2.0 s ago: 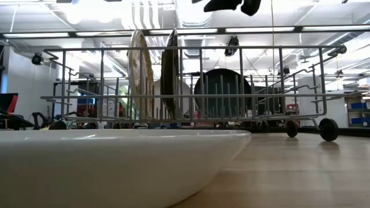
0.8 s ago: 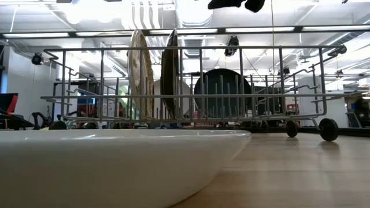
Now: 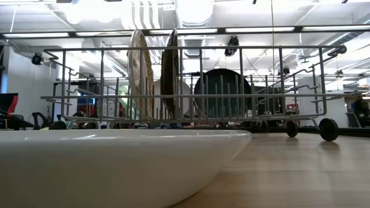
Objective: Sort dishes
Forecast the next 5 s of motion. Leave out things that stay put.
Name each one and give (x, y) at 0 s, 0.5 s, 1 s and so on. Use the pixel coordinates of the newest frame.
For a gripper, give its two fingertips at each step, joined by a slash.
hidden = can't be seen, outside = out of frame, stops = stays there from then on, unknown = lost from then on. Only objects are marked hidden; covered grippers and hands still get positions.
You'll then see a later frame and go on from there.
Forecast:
white plate: (98, 165) (98, 165) (98, 165) (98, 165) (98, 165) (98, 165) (96, 165) (98, 163) (104, 158) (111, 153) (132, 123)
robot's right gripper: outside outside outside (339, 1)/(330, 39) (282, 92)/(295, 112) (217, 80)/(241, 100) (198, 133)/(228, 151) (189, 143)/(219, 158) (193, 137)/(195, 138) (192, 131)/(193, 131) (186, 63)/(186, 63)

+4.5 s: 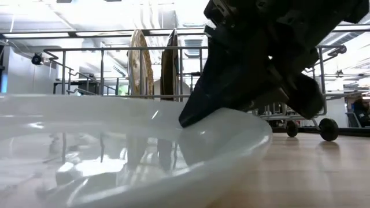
white plate: (111, 153) (132, 123) (154, 94) (180, 68) (227, 54) (274, 40) (315, 30) (315, 31) (280, 22) (271, 12) (245, 6)
robot's right gripper: (192, 131)/(193, 131) (186, 63)/(186, 63) (188, 19)/(188, 19) outside outside outside outside outside outside outside outside

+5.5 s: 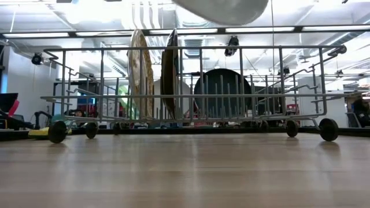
white plate: (219, 1) hidden hidden hidden hidden (157, 1) (147, 1) (142, 1) (138, 2) stops

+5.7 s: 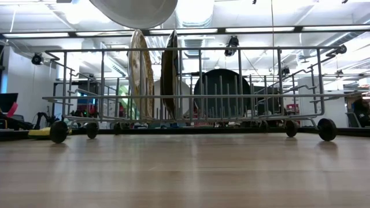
white plate: (134, 3) (134, 3) (128, 3) (121, 2) (118, 2) (113, 3) (109, 3) (128, 1) (142, 0) (143, 0) (134, 1)
robot's right gripper: outside outside outside outside outside (192, 5)/(195, 9) outside/(198, 6) outside outside outside outside

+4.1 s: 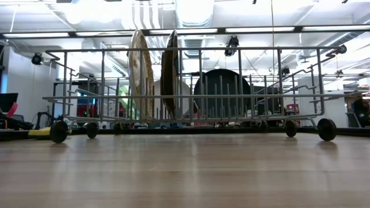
white plate: (145, 0) (142, 0) (132, 1) (125, 2) (135, 1) (146, 1) (154, 1) (158, 1) (160, 1) (164, 1) (167, 1)

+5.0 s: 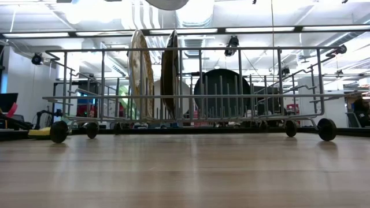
white plate: (167, 1) (188, 5) (209, 9) (217, 21) (220, 37) (221, 51) (219, 64) (220, 66) (220, 66) (220, 67) (219, 70)
robot's right gripper: outside outside outside outside outside (217, 17)/(217, 17) (213, 28)/(213, 28) (214, 30)/(213, 30) (213, 30)/(213, 30) (213, 30)/(213, 30) (216, 32)/(214, 29)

